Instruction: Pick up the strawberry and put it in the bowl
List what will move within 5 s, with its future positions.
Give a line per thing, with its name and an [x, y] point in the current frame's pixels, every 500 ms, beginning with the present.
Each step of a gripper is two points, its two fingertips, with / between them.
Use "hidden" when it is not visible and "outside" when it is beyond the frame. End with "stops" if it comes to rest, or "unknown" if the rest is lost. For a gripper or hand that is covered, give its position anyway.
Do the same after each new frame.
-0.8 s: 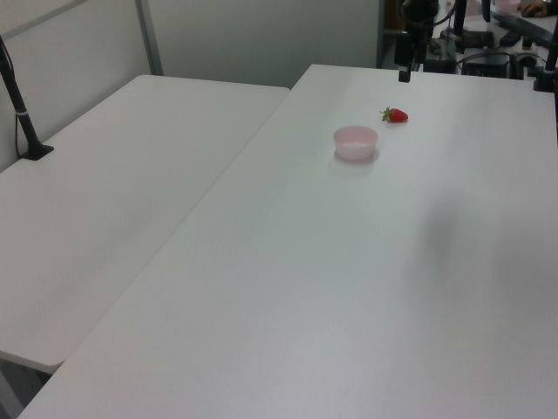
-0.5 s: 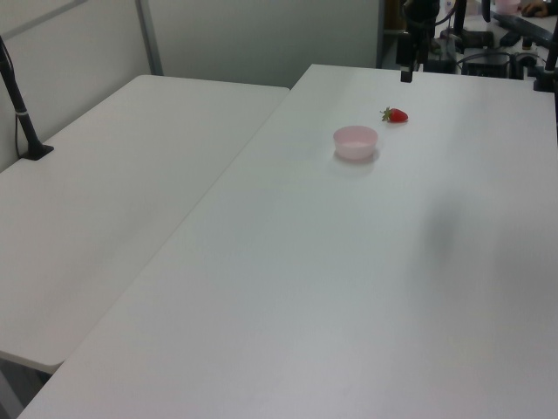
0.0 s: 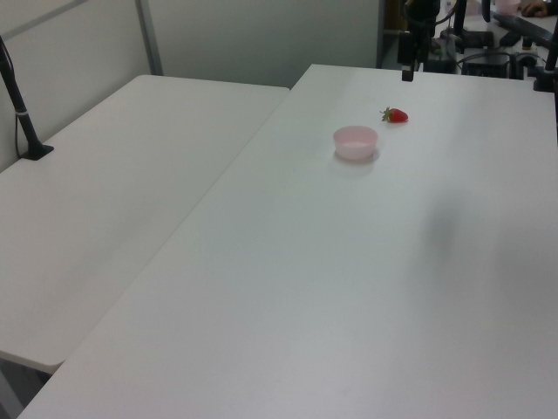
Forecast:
red strawberry: [395, 115] [395, 115] [395, 115] [395, 115] [395, 115] [393, 114] [382, 110] [362, 112] [356, 141] stops
gripper: [423, 63]/[409, 81] [429, 53]/[424, 69] [419, 65]/[413, 82] [408, 84]/[401, 101] [397, 101]/[388, 118] [396, 110]/[390, 123] [384, 103]/[378, 111] [356, 110]/[349, 117] [358, 117]/[347, 128] [372, 92]/[358, 108] [405, 69]/[390, 86]

